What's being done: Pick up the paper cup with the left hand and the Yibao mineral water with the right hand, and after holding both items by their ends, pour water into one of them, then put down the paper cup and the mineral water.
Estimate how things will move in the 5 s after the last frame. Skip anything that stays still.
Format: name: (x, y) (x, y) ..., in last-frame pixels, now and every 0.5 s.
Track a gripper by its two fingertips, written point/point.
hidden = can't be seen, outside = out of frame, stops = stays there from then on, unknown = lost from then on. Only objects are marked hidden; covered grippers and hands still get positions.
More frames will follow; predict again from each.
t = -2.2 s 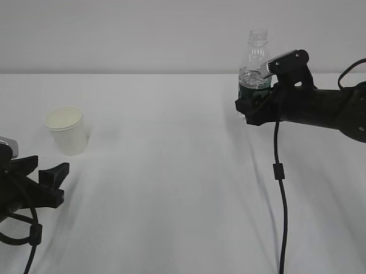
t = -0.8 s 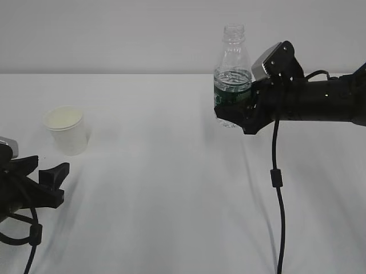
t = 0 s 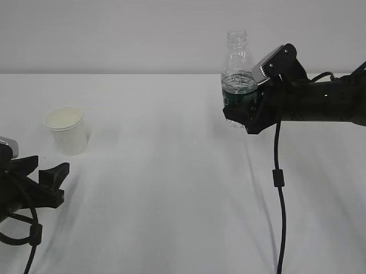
clear water bottle with green label: (238, 81) (242, 80) (246, 78) (250, 77) (250, 77) (250, 77) (250, 78) (249, 78) stops
robot's left gripper: (39, 162)/(64, 168) (39, 162)/(64, 168) (39, 162)/(64, 168) (46, 153)/(71, 158) (40, 151)/(68, 155) (45, 156)/(73, 160) (46, 150)/(72, 152) (51, 143)/(77, 145) (48, 142)/(73, 143) (53, 132)/(78, 133) (56, 141)/(80, 142)
robot's right gripper: (227, 113)/(240, 99) (234, 110)/(249, 98) (237, 107)/(252, 96) (237, 107)/(252, 96) (237, 107)/(252, 96) (237, 107)/(252, 96) (236, 107)/(251, 96) (236, 108)/(251, 96) (236, 108)/(250, 96) (234, 107)/(249, 95) (233, 109)/(247, 97)

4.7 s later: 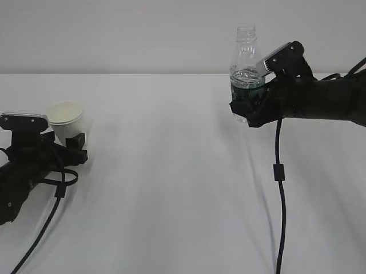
white paper cup: (69, 126) (68, 126) (66, 126) (66, 125) (67, 120) (68, 116) (68, 115) (68, 116) (68, 116) (69, 116) (72, 116)
clear water bottle with green label: (248, 78) (246, 79) (246, 80) (245, 80) (245, 80) (245, 81) (245, 82) stops
robot's left gripper: (55, 137)/(80, 138) (54, 141)/(78, 142) (53, 141)/(79, 142) (53, 141)/(79, 142) (51, 131)/(78, 133) (52, 119)/(78, 119) (54, 119)/(80, 120) (54, 124)/(80, 125) (51, 123)/(82, 123) (53, 124)/(84, 124) (63, 123)/(85, 125)
robot's right gripper: (234, 107)/(248, 96) (233, 109)/(247, 97) (233, 110)/(247, 98) (233, 110)/(247, 98) (233, 110)/(247, 98) (232, 110)/(246, 98) (232, 112)/(245, 100) (232, 113)/(245, 101) stops

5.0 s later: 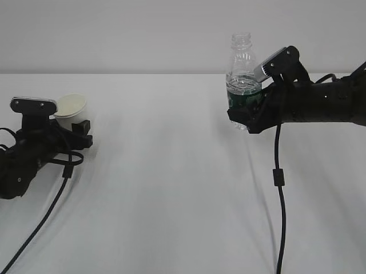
white paper cup: (72, 116) (94, 114) (110, 117) (125, 121) (137, 123) (151, 125) (165, 129) (175, 133) (184, 138) stops
clear water bottle with green label: (244, 84) (244, 84) (244, 84) (244, 84) (242, 87) (241, 89) (239, 91) (238, 92) (237, 93) (237, 95) (237, 96)
robot's left gripper: (63, 123)/(85, 125) (87, 118)/(106, 122) (101, 116)/(119, 121) (119, 123)/(134, 131) (131, 127)/(144, 136) (147, 125)/(158, 136) (160, 129)/(171, 142) (169, 133)/(180, 146) (178, 137)/(188, 151) stops
robot's right gripper: (231, 115)/(245, 103) (231, 115)/(245, 103) (231, 115)/(245, 103) (231, 115)/(245, 103) (231, 117)/(244, 105) (231, 121)/(243, 107) (230, 123)/(241, 107) (231, 124)/(241, 108) (232, 124)/(240, 106) (236, 126)/(243, 107) (236, 126)/(243, 106)

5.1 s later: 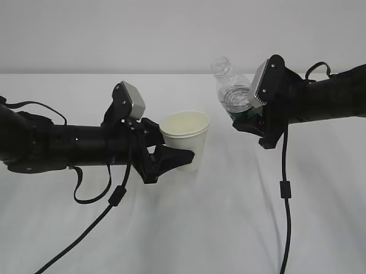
white paper cup: (185, 140) (191, 143) (193, 144) (193, 144) (193, 145) (193, 145) (194, 149) (196, 154) (200, 157) stops
clear water bottle with green label: (237, 96) (237, 98) (236, 99) (236, 101) (235, 102) (235, 103) (235, 104) (235, 106) (236, 104) stops
robot's left gripper: (179, 139)/(190, 154) (184, 142)/(195, 157) (187, 143)/(197, 159) (187, 143)/(197, 159) (187, 143)/(197, 159) (187, 143)/(197, 159) (188, 147)/(197, 163) (189, 151)/(198, 169) (189, 152)/(198, 170) (196, 157)/(204, 176) (196, 156)/(204, 174)
robot's right gripper: (237, 126)/(243, 106) (237, 127)/(243, 106) (238, 127)/(242, 105) (238, 127)/(242, 105) (238, 127)/(241, 105) (239, 128)/(241, 105) (240, 128)/(240, 105) (240, 128)/(240, 105) (241, 122)/(240, 98) (241, 120)/(240, 96) (242, 119)/(240, 95)

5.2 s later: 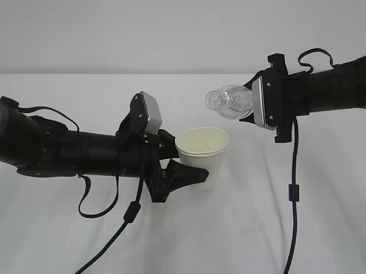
white paper cup: (202, 157) (202, 157) (206, 160) (208, 160) (208, 161) (208, 162) (208, 163) (208, 163) (208, 164) stops
robot's left gripper: (196, 154)/(204, 173) (196, 154)/(204, 172) (200, 157)/(208, 175) (201, 157)/(209, 176) (201, 159)/(209, 178) (201, 160)/(209, 179) (201, 160)/(209, 179) (201, 160)/(209, 179) (201, 161)/(209, 180) (202, 163)/(209, 183) (202, 163)/(209, 183)
robot's right gripper: (242, 118)/(240, 93) (243, 118)/(239, 93) (243, 118)/(239, 94) (244, 117)/(238, 94) (244, 117)/(238, 94) (244, 114)/(238, 91) (245, 104)/(238, 81) (244, 102)/(238, 79) stops

